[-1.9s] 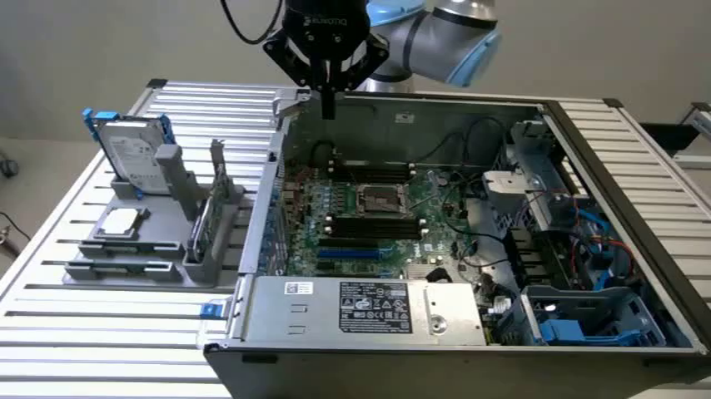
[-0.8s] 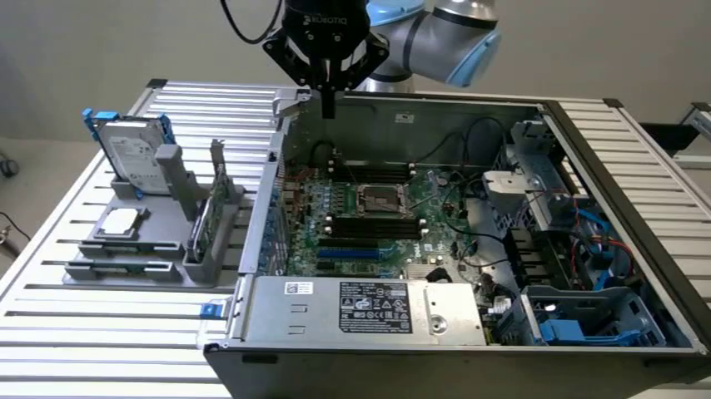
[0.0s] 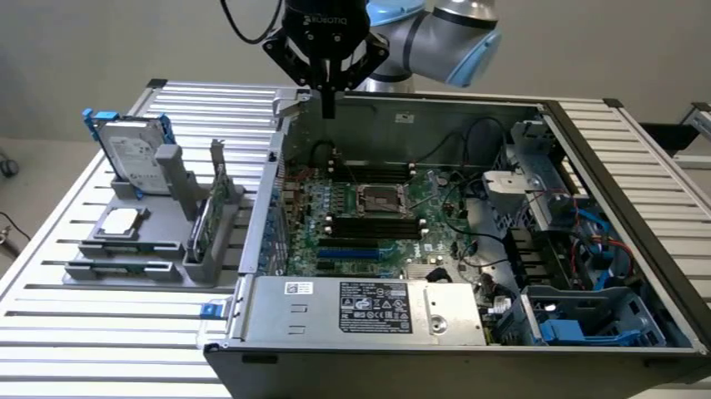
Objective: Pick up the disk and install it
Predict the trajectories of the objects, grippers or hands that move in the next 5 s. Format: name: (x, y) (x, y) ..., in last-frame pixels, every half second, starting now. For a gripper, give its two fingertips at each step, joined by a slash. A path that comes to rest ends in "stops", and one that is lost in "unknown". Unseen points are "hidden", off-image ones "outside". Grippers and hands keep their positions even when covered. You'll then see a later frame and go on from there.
black two-finger gripper: (325, 119)/(332, 119) (308, 116)/(315, 116) (291, 114)/(298, 114) (273, 111)/(279, 110) (255, 107)/(261, 106) (237, 103)/(243, 103) (219, 100)/(224, 99) (202, 97)/(208, 96) (185, 95)/(191, 93) (168, 92)/(174, 91) (152, 91)/(159, 89)

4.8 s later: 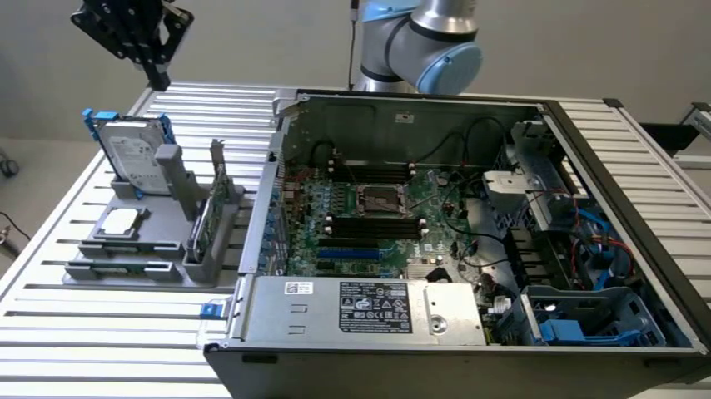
black two-finger gripper: (158, 91)/(164, 90) (143, 90)/(150, 89) (130, 90)/(137, 88) (117, 90)/(124, 88) (103, 89)/(110, 87) (94, 89)/(101, 86) stops

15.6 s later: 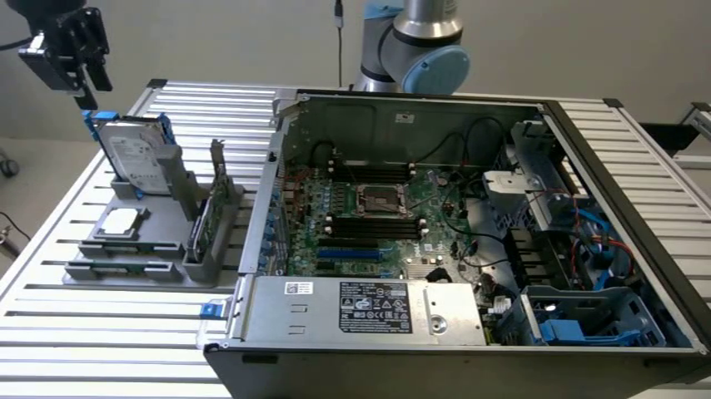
black two-finger gripper: (89, 110)/(104, 90) (92, 115)/(107, 95) (95, 120)/(110, 100) (98, 125)/(112, 105) (100, 130)/(115, 110) (103, 135)/(117, 114) (105, 140)/(120, 119) (108, 145)/(122, 124) (110, 149)/(125, 128) stops

